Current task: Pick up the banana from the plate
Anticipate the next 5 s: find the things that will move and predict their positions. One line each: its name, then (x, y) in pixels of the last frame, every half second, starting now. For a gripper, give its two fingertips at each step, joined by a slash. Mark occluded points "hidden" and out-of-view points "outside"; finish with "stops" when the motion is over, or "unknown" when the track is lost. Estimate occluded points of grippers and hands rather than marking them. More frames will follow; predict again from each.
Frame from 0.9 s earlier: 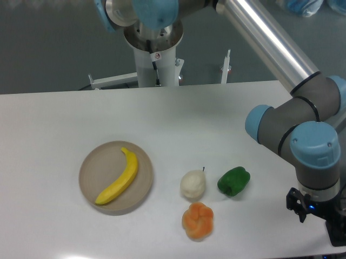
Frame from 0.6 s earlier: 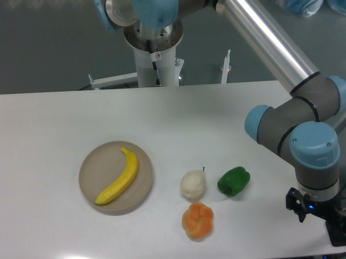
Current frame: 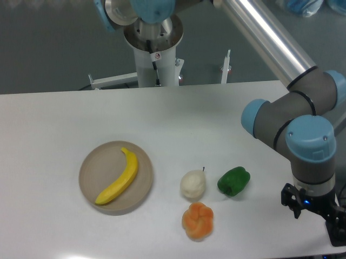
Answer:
yellow banana: (121, 179) (121, 179) (121, 179) (121, 179) (121, 179) (121, 179) (121, 179) (121, 179) (120, 180) (138, 172) (198, 164)
gripper: (339, 233)/(300, 217) (302, 198)/(264, 186) (223, 183)/(189, 173) (174, 196)/(143, 185) (156, 183)/(129, 171) (141, 178)/(116, 168) (137, 183)/(113, 172) (134, 182)/(116, 174) (129, 181)/(120, 177) (139, 176)/(131, 172) (212, 165)/(203, 160)

